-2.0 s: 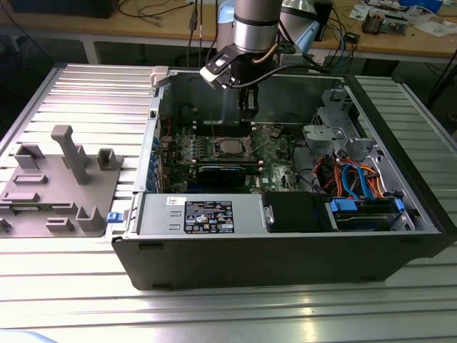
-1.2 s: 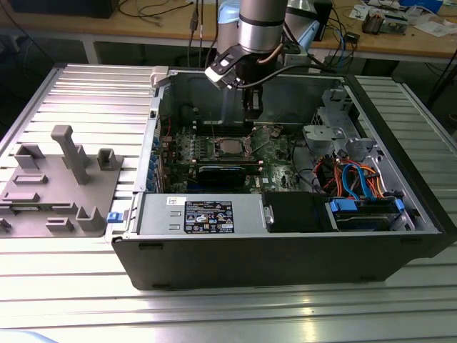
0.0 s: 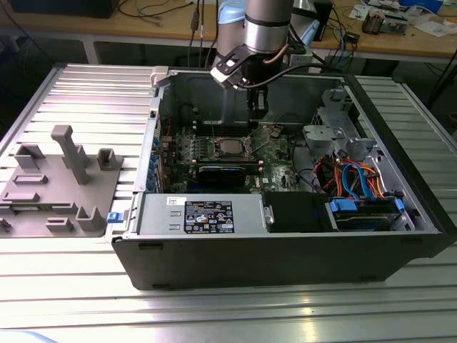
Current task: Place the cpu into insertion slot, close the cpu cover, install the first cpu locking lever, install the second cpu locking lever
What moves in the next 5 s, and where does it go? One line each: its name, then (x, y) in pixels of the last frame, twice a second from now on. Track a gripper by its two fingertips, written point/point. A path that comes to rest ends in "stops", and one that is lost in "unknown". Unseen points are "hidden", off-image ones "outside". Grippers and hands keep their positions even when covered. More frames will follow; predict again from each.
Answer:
gripper: (253, 127)/(253, 127) (256, 127)/(256, 127) (258, 128)/(258, 127) (260, 128)/(260, 127) (262, 128)/(262, 127) (265, 128)/(265, 128) (269, 128)/(269, 128) (272, 128)/(272, 128) (275, 128)/(275, 128) stops

